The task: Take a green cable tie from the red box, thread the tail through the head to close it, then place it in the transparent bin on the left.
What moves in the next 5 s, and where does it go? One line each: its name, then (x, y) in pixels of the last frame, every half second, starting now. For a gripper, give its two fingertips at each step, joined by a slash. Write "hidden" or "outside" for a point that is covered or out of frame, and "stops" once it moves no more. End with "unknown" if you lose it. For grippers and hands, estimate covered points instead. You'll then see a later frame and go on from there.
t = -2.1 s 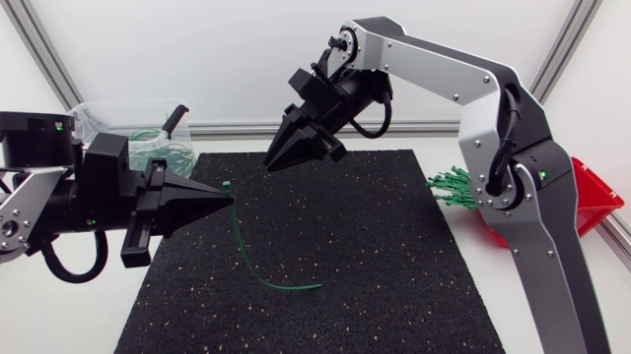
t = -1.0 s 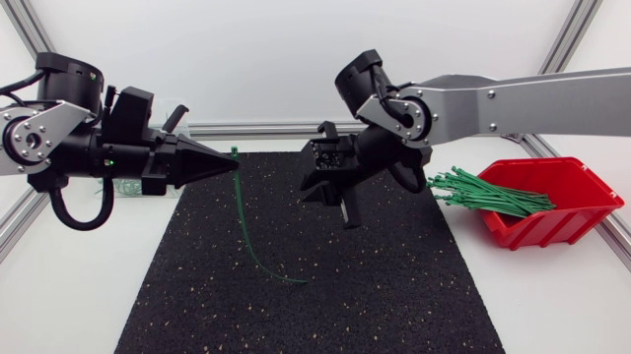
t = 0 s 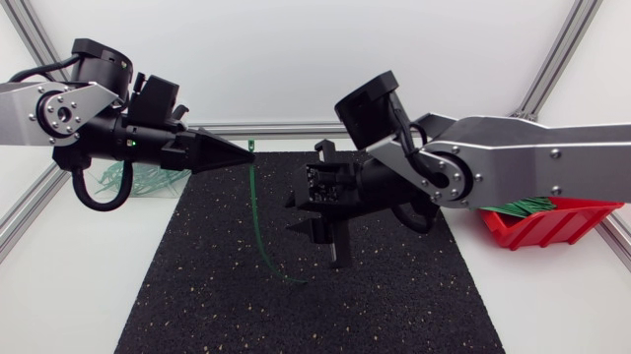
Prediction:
green cable tie: (259, 222) (263, 224) (266, 225) (268, 225) (268, 222) (268, 216) (267, 211) (265, 211) (265, 213) stops
robot's left gripper: (255, 162)/(255, 162) (259, 167)/(259, 167) (261, 165)/(261, 165) (264, 166)/(264, 166) (265, 164)/(265, 166) (265, 161)/(266, 162) (266, 154)/(267, 155) (267, 151)/(267, 153) (267, 149)/(267, 150) (268, 152)/(268, 152) (270, 155)/(270, 155)
robot's right gripper: (285, 231)/(284, 207) (258, 197)/(263, 181) (254, 189)/(257, 182) (253, 180)/(253, 179) (253, 177)/(253, 177) (255, 170)/(255, 170) (255, 163)/(255, 163) (253, 164)/(253, 164) (252, 167)/(252, 167) (253, 170)/(253, 170) (255, 172)/(255, 172)

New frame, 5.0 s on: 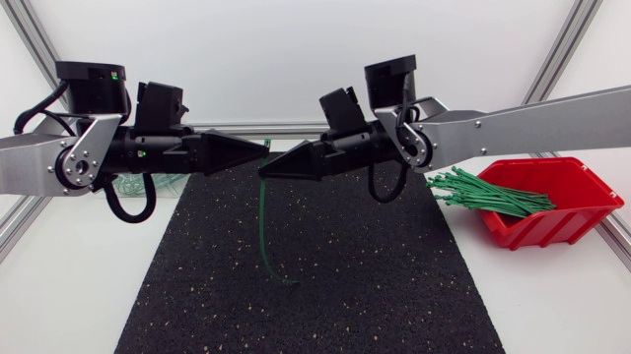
green cable tie: (266, 217) (268, 215) (273, 218) (271, 212) (270, 208) (269, 206) (265, 207) (259, 211) (263, 230) (270, 236) (272, 228)
robot's left gripper: (270, 155)/(270, 155) (270, 153)/(270, 153) (270, 157)/(270, 157) (261, 150)/(261, 150) (259, 151)/(259, 152) (258, 143)/(258, 143) (256, 137)/(256, 137) (247, 118)/(247, 118) (258, 141)/(258, 141) (272, 150)/(272, 150) (271, 153)/(271, 153)
robot's right gripper: (255, 172)/(255, 172) (258, 170)/(258, 170) (263, 176)/(263, 176) (268, 185)/(273, 177) (288, 199)/(292, 181) (322, 209)/(324, 179) (329, 223)/(330, 179) (335, 223)/(335, 179) (347, 221)/(342, 174) (318, 220)/(308, 174) (302, 227)/(281, 192)

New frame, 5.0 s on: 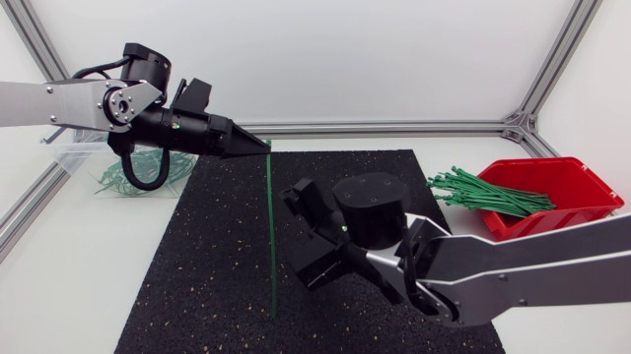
robot's right gripper: (302, 227)/(281, 192) (296, 230)/(269, 208) (293, 252)/(264, 234) (292, 281)/(261, 269) (278, 293)/(246, 288) (277, 283)/(247, 277) (278, 274)/(250, 265) (271, 279)/(249, 274) (268, 287)/(257, 284) (258, 293)/(256, 293) (256, 282)/(256, 282)

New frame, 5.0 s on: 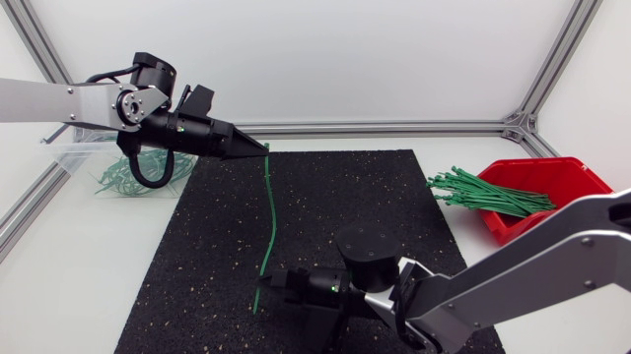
green cable tie: (270, 229) (279, 217) (299, 211) (302, 198) (305, 193) (308, 187) (297, 191) (301, 195) (301, 178) (303, 181) (304, 161)
robot's left gripper: (269, 155)/(269, 155) (268, 147)/(268, 147) (287, 155)/(287, 155) (295, 149)/(295, 149) (293, 122)/(293, 122) (297, 119)/(297, 119) (294, 118)/(294, 118) (297, 119)/(297, 119) (298, 114)/(298, 113) (301, 114)/(301, 114) (298, 86)/(298, 86)
robot's right gripper: (256, 282)/(256, 282) (257, 258)/(257, 258) (285, 256)/(285, 256) (289, 237)/(289, 237) (288, 177)/(288, 177) (291, 210)/(291, 210) (268, 208)/(268, 208) (264, 194)/(264, 194) (267, 158)/(267, 158) (268, 165)/(268, 165) (268, 143)/(268, 143)

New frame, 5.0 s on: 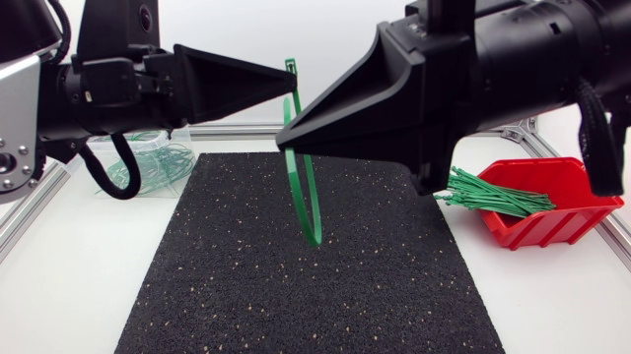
robot's left gripper: (298, 86)/(298, 86) (303, 103)/(303, 103) (303, 103)/(303, 103) (303, 107)/(303, 107) (302, 113)/(302, 113) (300, 109)/(300, 109) (302, 112)/(302, 112) (302, 111)/(302, 111) (302, 111)/(302, 111) (302, 111)/(302, 111) (297, 106)/(297, 106)
robot's right gripper: (268, 143)/(268, 143) (276, 120)/(276, 120) (269, 117)/(269, 117) (276, 90)/(276, 90) (271, 100)/(271, 100) (274, 101)/(274, 101) (275, 99)/(275, 99) (274, 103)/(274, 103) (271, 111)/(271, 111) (276, 105)/(276, 105) (271, 107)/(271, 107)

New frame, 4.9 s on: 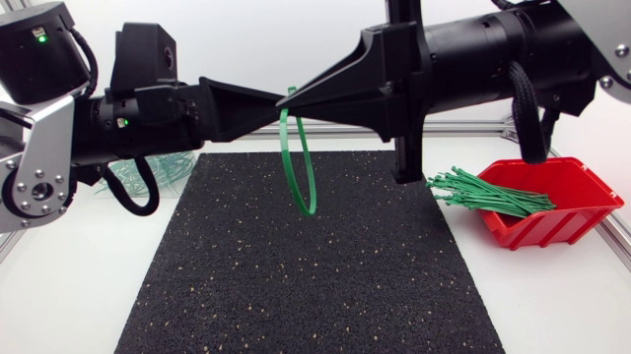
green cable tie: (299, 150) (297, 148) (296, 149) (296, 148) (293, 139) (294, 150) (294, 156) (292, 154) stops
robot's left gripper: (300, 108)/(300, 108) (298, 106)/(298, 106) (298, 105)/(298, 105) (300, 106)/(300, 106) (287, 87)/(287, 87) (299, 115)/(299, 115) (292, 112)/(292, 112) stops
robot's right gripper: (271, 107)/(271, 107) (270, 107)/(270, 107) (265, 109)/(265, 109) (267, 106)/(267, 106) (269, 107)/(269, 107) (271, 106)/(271, 106) (262, 115)/(262, 115) (261, 122)/(261, 122) (262, 121)/(262, 121) (263, 117)/(263, 117) (267, 107)/(267, 107)

